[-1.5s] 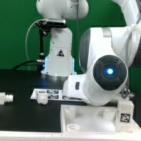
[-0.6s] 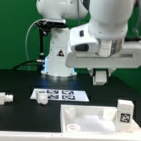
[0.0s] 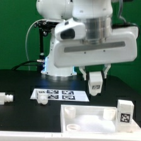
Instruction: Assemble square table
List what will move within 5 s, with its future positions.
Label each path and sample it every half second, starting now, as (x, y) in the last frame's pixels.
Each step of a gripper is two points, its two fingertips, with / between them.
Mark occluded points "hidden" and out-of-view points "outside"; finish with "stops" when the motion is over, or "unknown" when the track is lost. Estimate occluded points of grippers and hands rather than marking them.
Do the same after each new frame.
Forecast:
white table leg: (95, 83) (91, 84) (87, 84) (83, 90) (78, 104) (75, 109) (75, 111) (75, 113) stops
white table leg: (125, 117) (125, 117) (125, 117) (125, 117) (125, 117) (124, 117) (123, 117) (122, 117) (122, 117) (122, 117) (123, 117)
gripper: (90, 77)/(101, 76) (93, 76)/(104, 75) (82, 72)/(95, 71) (74, 82)/(87, 82) (72, 92)/(85, 92) (68, 98)/(81, 99) (67, 102)/(79, 103) (62, 103)/(86, 104) (61, 106)/(91, 105) (61, 107)/(85, 107) (66, 107)/(79, 108)

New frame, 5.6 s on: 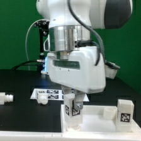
white table leg: (73, 112) (75, 112) (76, 113) (76, 113) (75, 112) (74, 112) (75, 112) (76, 113) (76, 113) (74, 113) (73, 113)
gripper: (70, 106)/(76, 108) (73, 105)/(77, 109) (67, 103)/(90, 107) (64, 104)/(93, 106) (70, 104)/(83, 106) (70, 104)/(76, 107) (72, 104)/(75, 108) (69, 104)/(90, 110) (65, 104)/(93, 107) (70, 105)/(82, 106) (76, 104)/(82, 108)

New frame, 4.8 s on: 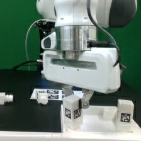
white table leg: (73, 113) (74, 113) (74, 113) (75, 113) (75, 113) (75, 113) (75, 113) (76, 113) (76, 113) (76, 113) (74, 114)
gripper: (72, 104)/(81, 107) (84, 106)/(84, 109) (76, 103)/(87, 109) (69, 104)/(93, 108) (67, 105)/(92, 107) (68, 105)/(79, 108) (73, 106)/(76, 109) (69, 104)/(89, 109) (61, 106)/(89, 109) (62, 107)/(88, 108) (68, 107)/(80, 109)

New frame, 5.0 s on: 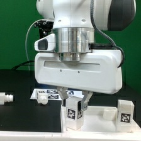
gripper: (68, 107)/(80, 109) (73, 107)/(75, 110) (73, 106)/(80, 112) (68, 106)/(91, 112) (62, 108)/(91, 109) (69, 108)/(81, 109) (73, 108)/(78, 111) (75, 108)/(77, 113) (65, 108)/(86, 114) (59, 111)/(88, 113) (67, 112)/(79, 113)

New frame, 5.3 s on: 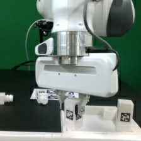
gripper: (67, 111)/(77, 113) (72, 110)/(74, 114) (74, 110)/(72, 114) (73, 106)/(73, 113) (69, 97)/(82, 101) (69, 98)/(82, 102) (82, 87)/(90, 90) (83, 87)/(91, 90) (89, 88)/(94, 93) (86, 91)/(89, 96) (88, 106)/(91, 114)

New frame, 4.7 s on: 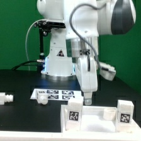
white table leg: (74, 115) (74, 115) (74, 115) (74, 114) (73, 114) (80, 114) (100, 112) (112, 106) (106, 100) (111, 96) (94, 94)
white square tabletop: (96, 121) (96, 121) (96, 121) (92, 120) (88, 119) (81, 117) (81, 115) (87, 113) (79, 111) (79, 111) (67, 110)
white table leg: (125, 117) (125, 117) (125, 117) (121, 114) (118, 111) (113, 106) (108, 98) (101, 92) (82, 87) (74, 83) hidden
gripper: (85, 96)/(88, 103) (91, 109)/(94, 118) (92, 112)/(94, 117) (92, 114)/(93, 114) (78, 109)/(79, 109) (64, 108)/(66, 109) (56, 110)/(58, 111) (55, 111)/(57, 111) (47, 116)/(49, 115) (62, 117)/(63, 116) (59, 117)/(60, 116)

